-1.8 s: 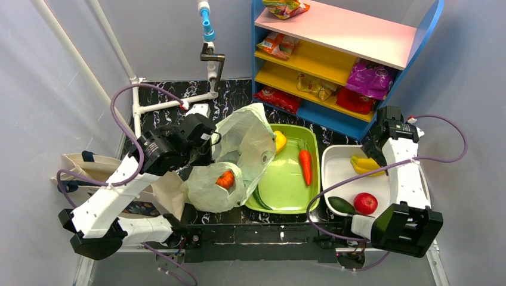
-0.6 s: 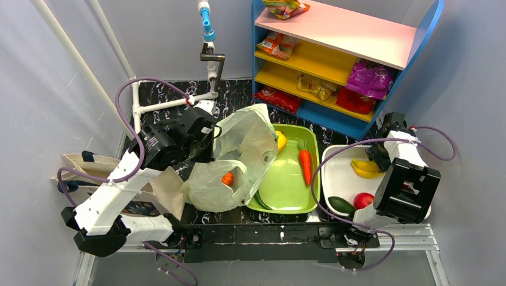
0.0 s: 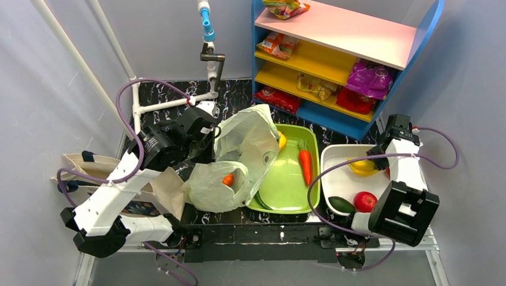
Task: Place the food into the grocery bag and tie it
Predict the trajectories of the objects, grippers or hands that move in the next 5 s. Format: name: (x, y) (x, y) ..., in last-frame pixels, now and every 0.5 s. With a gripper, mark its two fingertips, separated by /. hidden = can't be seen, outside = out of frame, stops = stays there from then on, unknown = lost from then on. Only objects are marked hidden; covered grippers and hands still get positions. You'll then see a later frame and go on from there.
yellow banana bunch: (365, 167) (359, 142) (344, 120) (313, 105) (277, 121) (245, 141) (235, 153) (227, 161) stops
robot's right gripper: (372, 161)/(376, 168) (366, 149)/(370, 156) (343, 116)/(350, 121) (309, 107)/(317, 107) (262, 127)/(269, 122) (244, 145)/(250, 139) (227, 154)/(241, 142) (228, 147)/(244, 133) (282, 143)/(306, 137) (332, 140)/(359, 144) (361, 158)/(385, 168)

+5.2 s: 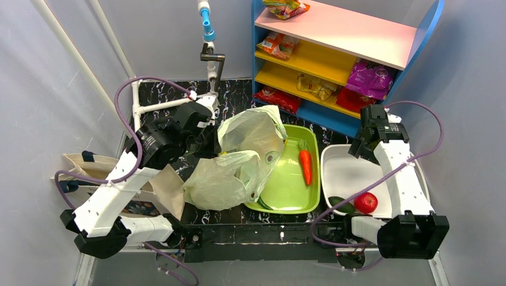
red pomegranate: hidden hidden (398, 171) (398, 171) hidden hidden (397, 152) (372, 138) (336, 118) (272, 125) (241, 134)
robot's right gripper: (360, 157)/(385, 167) (378, 167)/(400, 181) (388, 165)/(407, 181) (394, 165)/(412, 182) (391, 166)/(408, 182) (393, 169)/(404, 181) (390, 162)/(401, 175) (388, 140)/(398, 155) (350, 126)/(362, 138) (292, 112)/(304, 116) (246, 137)/(259, 133)

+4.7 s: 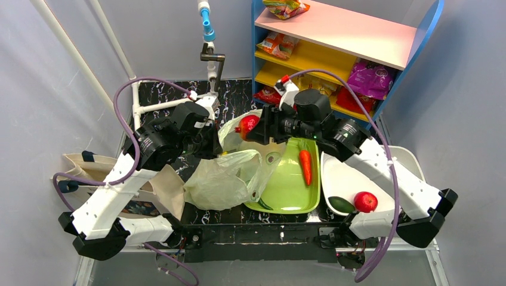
pale green plastic grocery bag: (235, 161) (233, 164) (232, 165) (232, 163) (233, 161) (233, 161) (233, 158) (233, 151) (231, 132) (229, 128) (231, 127)
yellow banana bunch: (229, 160) hidden hidden (228, 160) (228, 160) hidden hidden hidden (234, 137) (228, 136) (230, 135)
red pomegranate: (249, 127) (237, 139) (230, 145) hidden hidden hidden hidden hidden (232, 164) (228, 160) (229, 160)
robot's left gripper: (222, 150)/(222, 150) (221, 148)/(221, 148) (222, 147)/(222, 147) (221, 146)/(221, 146) (219, 145)/(219, 145) (219, 142)/(219, 142) (221, 137)/(221, 137) (215, 110)/(215, 110) (205, 94)/(213, 93) (187, 122)/(210, 123) (205, 145)/(221, 146)
robot's right gripper: (248, 134)/(261, 131) (231, 154)/(244, 148) (227, 166)/(236, 152) (223, 151)/(233, 135) (259, 131)/(275, 116) (274, 142)/(289, 129) (275, 131)/(275, 131) (272, 128)/(272, 128) (266, 126)/(266, 126) (260, 118)/(260, 118) (259, 120)/(259, 120)

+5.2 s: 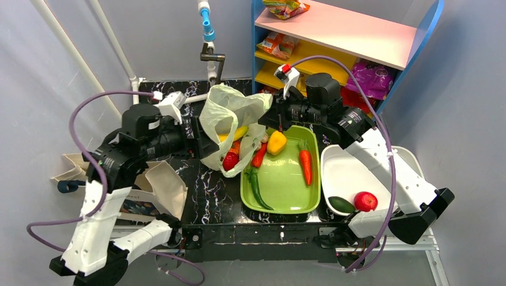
pale green plastic grocery bag: (232, 127) (231, 130) (229, 132) (227, 134) (222, 145) (219, 154) (217, 158) (218, 161) stops
yellow banana bunch: (232, 135) (231, 136) (230, 136) (231, 137) (228, 149) (224, 157) (222, 162) hidden hidden hidden hidden
red pomegranate: (230, 161) (230, 162) (230, 163) (231, 161) (231, 168) (230, 173) (229, 177) (230, 181) stops
orange toy produce: (234, 149) (234, 149) (234, 149) (234, 149) (231, 160) (229, 166) (227, 170) (227, 173) stops
robot's left gripper: (202, 146)/(218, 147) (222, 138)/(234, 139) (232, 135)/(239, 136) (239, 133)/(239, 133) (224, 133)/(224, 133) (218, 141)/(218, 141) (218, 146)/(219, 146) (203, 153)/(216, 158) (192, 152)/(205, 161) (202, 155)/(205, 161) (214, 144)/(218, 154)
robot's right gripper: (259, 120)/(259, 120) (259, 123)/(259, 123) (257, 127)/(257, 127) (252, 128)/(252, 128) (242, 136)/(242, 136) (230, 157)/(230, 157) (223, 170)/(223, 170) (221, 171)/(221, 171) stops

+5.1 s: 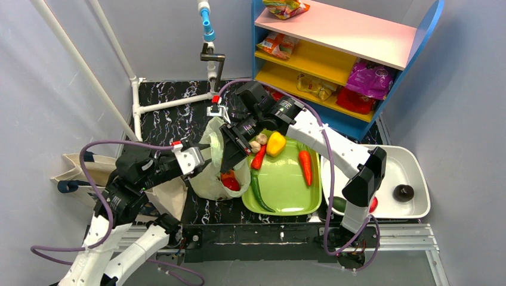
robot's left gripper: (212, 146)/(216, 155) (217, 141)/(222, 154) (222, 139)/(228, 155) (227, 145)/(231, 156) (232, 153)/(232, 153) (229, 154)/(229, 154) (228, 154)/(228, 154) (228, 152)/(228, 152) (228, 147)/(228, 147) stops
robot's right gripper: (220, 173)/(220, 173) (220, 174)/(220, 174) (221, 175)/(221, 175) (222, 175)/(222, 175) (220, 174)/(220, 174) (222, 155)/(223, 151) (235, 138)/(237, 135) (233, 157)/(234, 155) (235, 146)/(238, 141) (236, 150)/(238, 145) (225, 157)/(227, 152)

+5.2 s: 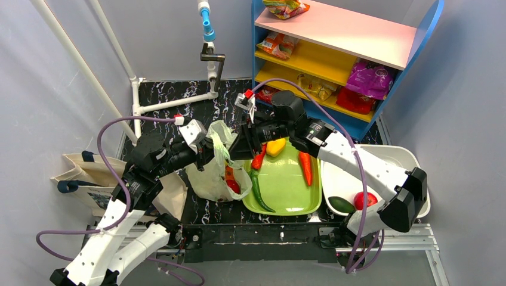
yellow banana bunch: (225, 163) hidden hidden hidden hidden hidden hidden (213, 180) (211, 180) (211, 178) (214, 173)
red pomegranate: (232, 186) (231, 187) (229, 188) (229, 188) (229, 188) (228, 190) (225, 194) (220, 195) (216, 193) (217, 191) (221, 191)
orange toy produce: (229, 174) (228, 175) (225, 177) (225, 177) (225, 178) (224, 180) (222, 183) (219, 185) hidden hidden (219, 182)
robot's left gripper: (226, 145)/(226, 145) (224, 146)/(224, 146) (224, 147)/(224, 147) (222, 146)/(222, 146) (222, 146)/(222, 146) (222, 146)/(222, 146) (222, 145)/(222, 145) (218, 140)/(218, 140) (211, 134)/(211, 134) (207, 135)/(207, 135) (204, 140)/(204, 140)
robot's right gripper: (225, 158)/(227, 152) (225, 165)/(225, 157) (219, 170)/(219, 159) (213, 168)/(215, 156) (212, 165)/(215, 153) (215, 175)/(215, 162) (216, 176)/(215, 163) (206, 169)/(206, 156) (196, 158)/(202, 148) (198, 151)/(198, 151) (209, 149)/(209, 149)

